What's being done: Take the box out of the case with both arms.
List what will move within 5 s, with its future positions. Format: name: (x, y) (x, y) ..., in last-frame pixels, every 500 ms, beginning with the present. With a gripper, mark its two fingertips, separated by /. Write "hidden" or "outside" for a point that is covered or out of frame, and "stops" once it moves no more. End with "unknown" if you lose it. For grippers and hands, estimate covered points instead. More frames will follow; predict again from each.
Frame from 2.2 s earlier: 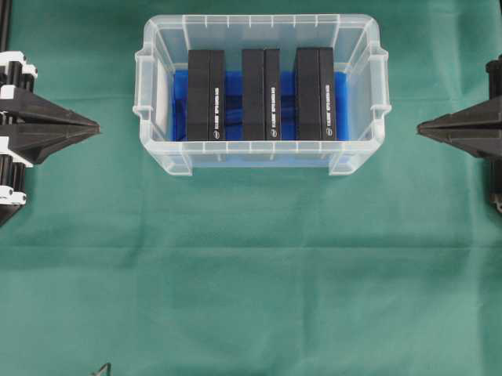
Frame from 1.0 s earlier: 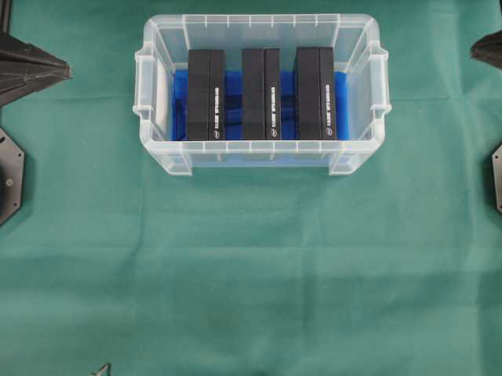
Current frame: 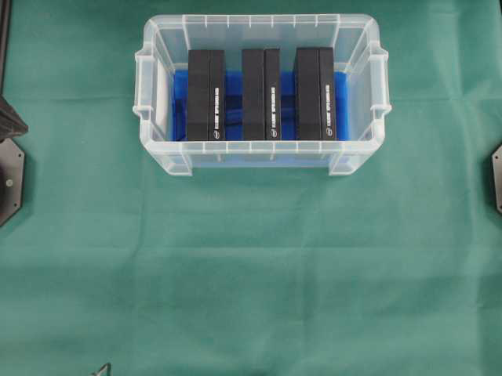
left gripper: (27, 127)/(27, 131) (35, 133)/(33, 137) (32, 133)/(28, 134) (35, 99)/(30, 99) (39, 83)/(34, 83) (43, 79)/(38, 79) (48, 76)/(42, 76) (72, 68)/(33, 65) (133, 61)/(83, 58) (189, 57)/(136, 53) (216, 56)/(163, 52)
right gripper: outside outside outside (489, 64)/(495, 64) (490, 62)/(495, 62) (490, 58)/(495, 58) (490, 55)/(496, 55) (477, 54)/(500, 53) (413, 54)/(453, 52) (344, 52)/(395, 48) (305, 49)/(357, 46)

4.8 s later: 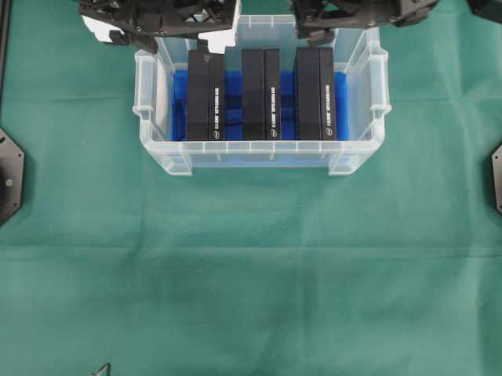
left gripper: (208, 56)/(155, 52) (229, 56)/(178, 51) (231, 56)/(180, 51) (231, 56)/(180, 51) (231, 56)/(180, 51) (231, 56)/(180, 51) (231, 58)/(180, 54) (231, 69)/(181, 65) (230, 80)/(181, 76) (230, 91)/(182, 87) (229, 96)/(181, 92)
right gripper: (311, 47)/(362, 44) (295, 52)/(347, 49) (295, 52)/(347, 49) (295, 52)/(347, 49) (293, 52)/(346, 49) (293, 52)/(346, 49) (293, 55)/(345, 52) (292, 69)/(343, 65) (292, 83)/(341, 79) (291, 96)/(339, 92) (290, 103)/(338, 98)

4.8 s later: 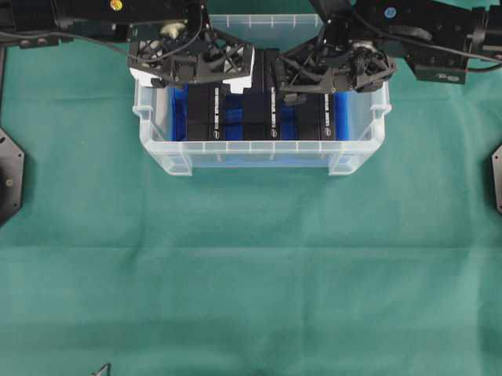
black camera box: (206, 99) (206, 99) (205, 99) (203, 99) (204, 96) (204, 92) (203, 78) (203, 65) (201, 60) (200, 55) (199, 53)
black camera box: (315, 98) (315, 98) (316, 98) (319, 97) (319, 93) (320, 88) (325, 71) (330, 55) (334, 47) (337, 40) (338, 38)
left gripper: (229, 96)/(181, 92) (228, 97)/(182, 93) (226, 97)/(183, 94) (223, 97)/(186, 94) (223, 93)/(186, 90) (223, 86)/(185, 83) (223, 61)/(181, 57) (222, 38)/(176, 35) (219, 32)/(173, 29) (217, 26)/(169, 23) (217, 24)/(169, 21)
right gripper: (289, 103)/(338, 98) (290, 103)/(337, 98) (294, 102)/(337, 98) (299, 101)/(337, 98) (298, 96)/(337, 92) (299, 87)/(338, 84) (303, 60)/(346, 57) (308, 36)/(354, 32) (312, 28)/(358, 24) (315, 19)/(363, 15) (316, 17)/(364, 13)

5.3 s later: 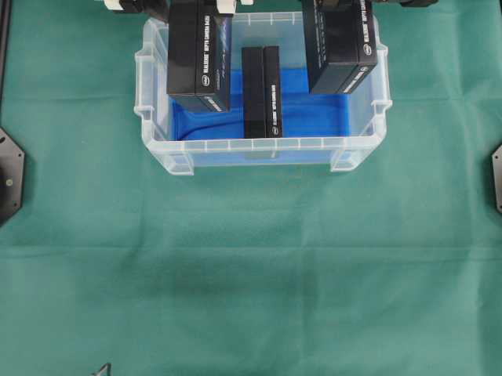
black camera box: (199, 53) (199, 53) (201, 61) (209, 107) (209, 183) (195, 238) (194, 242) (194, 246) stops
black camera box: (338, 38) (338, 38) (338, 47) (337, 94) (340, 161) (351, 219) (347, 223) (344, 227) (342, 230) (342, 230) (339, 232)
left gripper: (217, 24)/(169, 21) (217, 24)/(169, 21) (219, 34)/(171, 31) (229, 88)/(180, 85) (232, 177)/(180, 173) (219, 241)/(167, 236) (218, 245)/(166, 240) (216, 249)/(165, 244) stops
right gripper: (316, 17)/(364, 13) (316, 17)/(364, 13) (316, 28)/(364, 24) (315, 86)/(365, 81) (314, 171)/(368, 164) (323, 233)/(380, 227) (320, 239)/(376, 234) (317, 245)/(373, 240) (315, 248)/(371, 244) (315, 248)/(371, 244) (312, 250)/(367, 246)

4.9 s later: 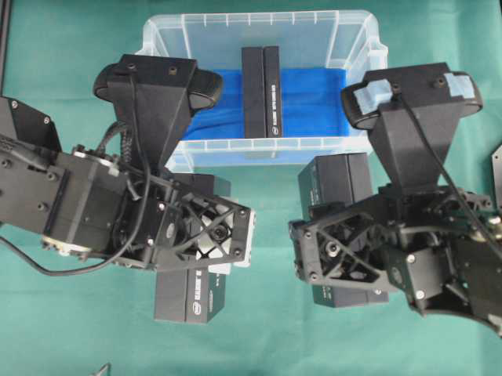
black camera box: (193, 248) (192, 254) (192, 260) (203, 268) (217, 273) (221, 272) stops
black camera box: (342, 230) (327, 243) (312, 256) (305, 257) (303, 258) (300, 261) stops
left gripper: (216, 251)/(164, 247) (214, 257)/(167, 253) (211, 263)/(170, 260) (221, 269)/(181, 266) (235, 273)/(194, 270) (244, 273)/(194, 269) (245, 274)/(193, 269) (239, 259)/(180, 254) (234, 256)/(173, 251) (205, 252)/(143, 246) (137, 236)/(77, 230)
right gripper: (315, 248)/(371, 244) (302, 259)/(352, 255) (290, 269)/(334, 266) (285, 267)/(327, 264) (283, 265)/(325, 262) (277, 266)/(328, 262) (275, 266)/(328, 262) (281, 255)/(339, 250) (283, 252)/(343, 247) (307, 247)/(369, 241) (377, 213)/(438, 208)

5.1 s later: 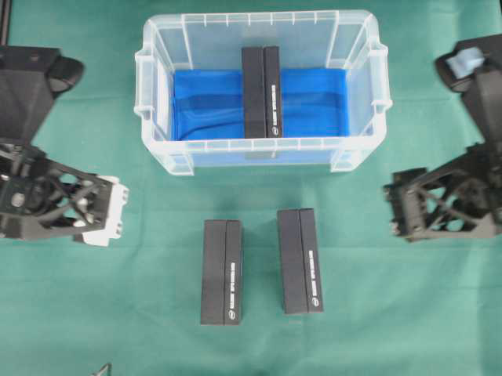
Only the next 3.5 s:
left gripper: (119, 232)/(60, 226) (78, 223)/(23, 218) (82, 221)/(27, 216) (89, 159)/(34, 154) (90, 112)/(37, 108) (90, 105)/(38, 100) stops
right gripper: (396, 204)/(457, 198) (447, 183)/(500, 179) (446, 178)/(500, 173) (447, 108)/(500, 103) (448, 68)/(500, 63) stops

